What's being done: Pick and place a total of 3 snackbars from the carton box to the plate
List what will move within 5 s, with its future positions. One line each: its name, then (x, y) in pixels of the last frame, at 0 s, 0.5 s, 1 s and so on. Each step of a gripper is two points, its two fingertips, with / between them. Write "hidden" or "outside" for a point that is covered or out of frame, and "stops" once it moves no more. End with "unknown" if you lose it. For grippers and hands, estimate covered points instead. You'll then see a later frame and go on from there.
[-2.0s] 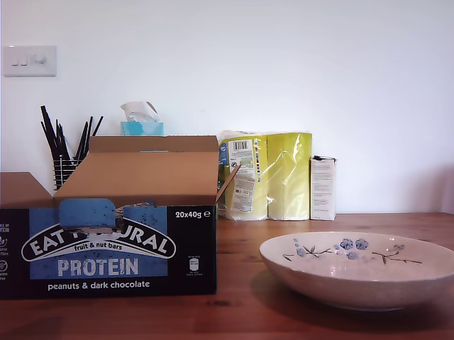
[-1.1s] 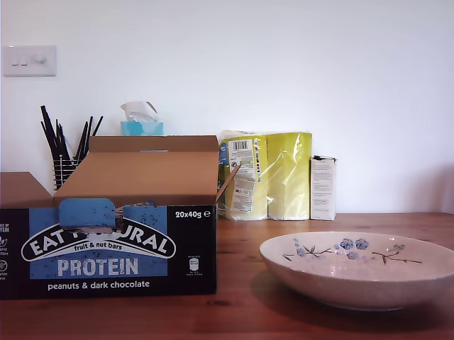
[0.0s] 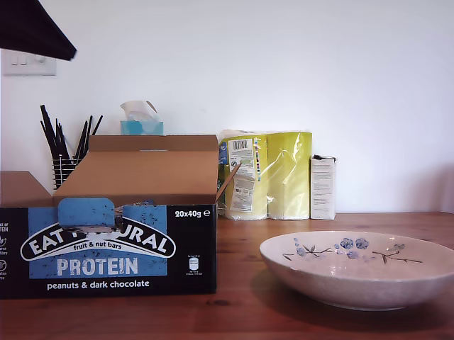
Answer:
blue wrapped snack bar: (123, 214) (123, 214) (123, 214) (123, 214) (123, 214) (123, 214) (123, 202) (168, 160) (272, 115) (360, 132) (385, 228)
left gripper: (70, 59)/(75, 52) (92, 70)/(97, 64) (118, 123)/(139, 114) (111, 164)/(157, 157) (109, 194)/(159, 190) (109, 218)/(160, 215) (111, 204)/(147, 203) (157, 159)/(184, 158) (259, 114)/(287, 109) (351, 135)/(379, 127) (373, 231)/(404, 234)

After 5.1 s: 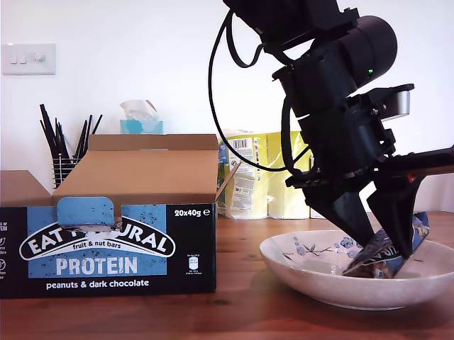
blue wrapped snack bar: (388, 249) (396, 268) stops
blue wrapped snack bar: hidden hidden hidden hidden hidden hidden hidden hidden hidden (163, 122) (270, 97)
left gripper: (376, 252)/(407, 257) (377, 259)/(427, 261) (388, 182)/(407, 179) (289, 150)/(299, 146) (161, 129)/(169, 126) (82, 131)/(89, 128) (75, 166)/(84, 165) (68, 201)/(78, 202) (67, 193)/(80, 196) (161, 115)/(175, 119) (269, 88)/(283, 91)

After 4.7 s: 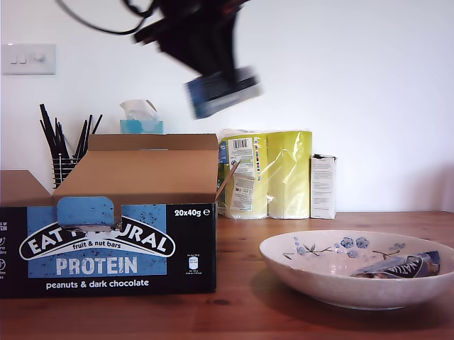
blue wrapped snack bar: (223, 92) (302, 100) (321, 206) (324, 223) (320, 244) (328, 254) (339, 260) (345, 263) stops
left gripper: (221, 83)/(235, 86) (301, 91)/(315, 94) (323, 196)/(334, 202) (325, 214)/(337, 222) (318, 238)/(328, 247) (330, 227)/(342, 234) (347, 206)/(362, 210) (353, 147)/(366, 147) (288, 92)/(295, 90) (159, 113)/(165, 111) (93, 112)/(102, 108)

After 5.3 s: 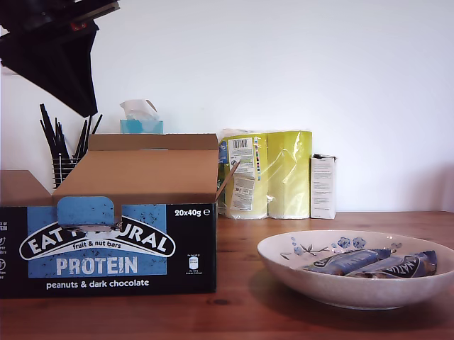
blue wrapped snack bar: hidden hidden hidden hidden hidden hidden hidden hidden (341, 30) (356, 92) (373, 154)
left gripper: (86, 117)/(96, 113) (68, 148)/(118, 136) (72, 199)/(126, 194) (77, 210)/(117, 208) (82, 215)/(114, 212) (82, 234)/(109, 232) (81, 229)/(99, 228) (137, 180)/(150, 175) (284, 79)/(286, 63) (351, 105)/(357, 83) (362, 170)/(375, 146)

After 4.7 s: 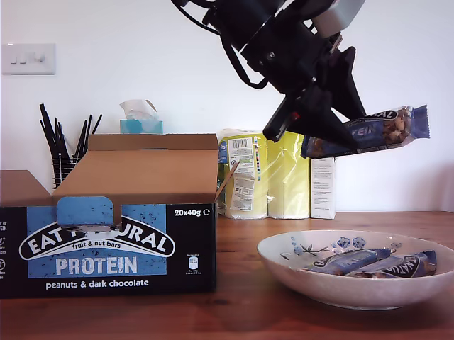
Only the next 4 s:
blue wrapped snack bar: (366, 133) (377, 169) (376, 228) (375, 239) (375, 249) (375, 256) stops
left gripper: (357, 149)/(367, 125) (365, 185)/(379, 160) (362, 244)/(379, 220) (368, 198)/(380, 182) (374, 153)/(381, 144) (351, 84)/(357, 80) (237, 68)/(242, 64) (129, 71)/(134, 67) (50, 48)/(59, 42)

